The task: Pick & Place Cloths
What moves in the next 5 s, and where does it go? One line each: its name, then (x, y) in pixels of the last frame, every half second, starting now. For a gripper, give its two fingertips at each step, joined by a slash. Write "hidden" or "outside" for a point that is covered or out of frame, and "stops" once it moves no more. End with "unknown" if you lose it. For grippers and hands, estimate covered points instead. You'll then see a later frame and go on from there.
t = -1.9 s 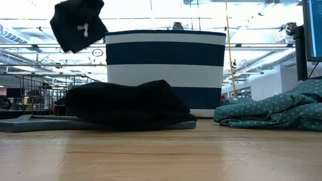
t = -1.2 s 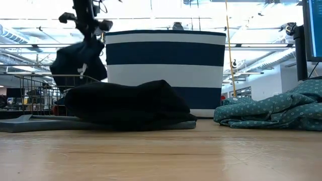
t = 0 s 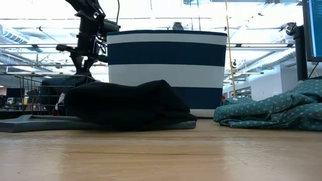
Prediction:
teal patterned cloth: (279, 109) (279, 109) (279, 109) (279, 109) (279, 109) (279, 109) (276, 109) (271, 108) (271, 101) (272, 94) (253, 72)
robot's left gripper: (80, 76)/(84, 77) (72, 62)/(85, 64) (96, 33)/(105, 28) (112, 10)/outside (114, 7)/outside stops
robot's right gripper: outside outside (261, 43)/(261, 43) (282, 51)/(271, 52) (292, 62)/(263, 61) (290, 93)/(260, 87) (281, 124)/(254, 115) (298, 141)/(278, 136) (296, 138)/(293, 138) (294, 100)/(291, 101) (281, 46)/(278, 47)

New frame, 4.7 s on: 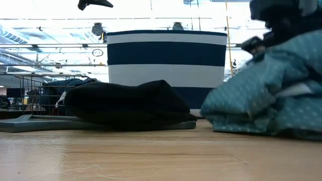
teal patterned cloth: (272, 92) (240, 59) (209, 27) (182, 2) (175, 12) (170, 20) hidden hidden hidden hidden hidden
robot's left gripper: (114, 7)/outside (114, 7)/outside (114, 7)/outside (114, 7)/outside (113, 8)/outside (107, 10)/outside (98, 15)/(99, 2) (98, 14)/(98, 1) (98, 14)/(98, 2) (110, 10)/outside outside
robot's right gripper: (288, 77)/(285, 78) (268, 7)/(265, 9) outside outside outside (175, 12)/(175, 11) (168, 42)/(168, 42) (171, 65)/(171, 65) (172, 69)/(173, 68) (171, 34)/(174, 33) outside

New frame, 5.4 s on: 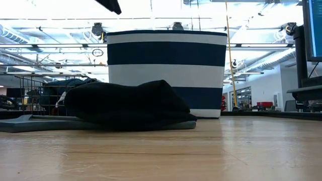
black cloth: (130, 106) (130, 106) (130, 106) (130, 106) (129, 106) (130, 106) (132, 94) (156, 65) (162, 2) (150, 4) (159, 21)
robot's left gripper: (120, 12)/(114, 8) (124, 40)/(106, 43) (144, 63)/(122, 66) (140, 92)/(118, 97) (127, 121)/(104, 127) (113, 129)/(112, 130) (124, 68)/(124, 68) outside outside outside outside

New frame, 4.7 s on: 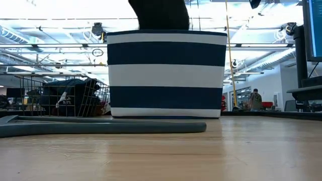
black cloth: (160, 13) (158, 26) (157, 40) (158, 51) (158, 56) hidden hidden hidden hidden hidden hidden
robot's left gripper: outside outside (161, 13)/(161, 13) (161, 19)/(161, 16) (158, 31)/(159, 24) (165, 50)/(168, 43) (167, 28)/(171, 21) (161, 50)/(165, 43) (157, 22)/(161, 14) outside outside
robot's right gripper: outside outside outside outside outside outside outside outside outside outside (245, 15)/(245, 15)

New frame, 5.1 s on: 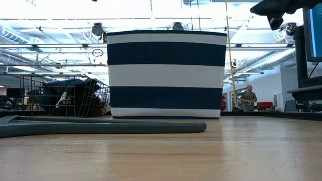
robot's left gripper: outside outside (73, 22)/(61, 3) (74, 34)/(64, 17) (74, 42)/(67, 26) (75, 44)/(68, 30) stops
robot's right gripper: (248, 13)/(248, 13) (264, 13)/(264, 13) (253, 38)/(253, 38) (250, 46)/(250, 46) (252, 60)/(252, 60) stops

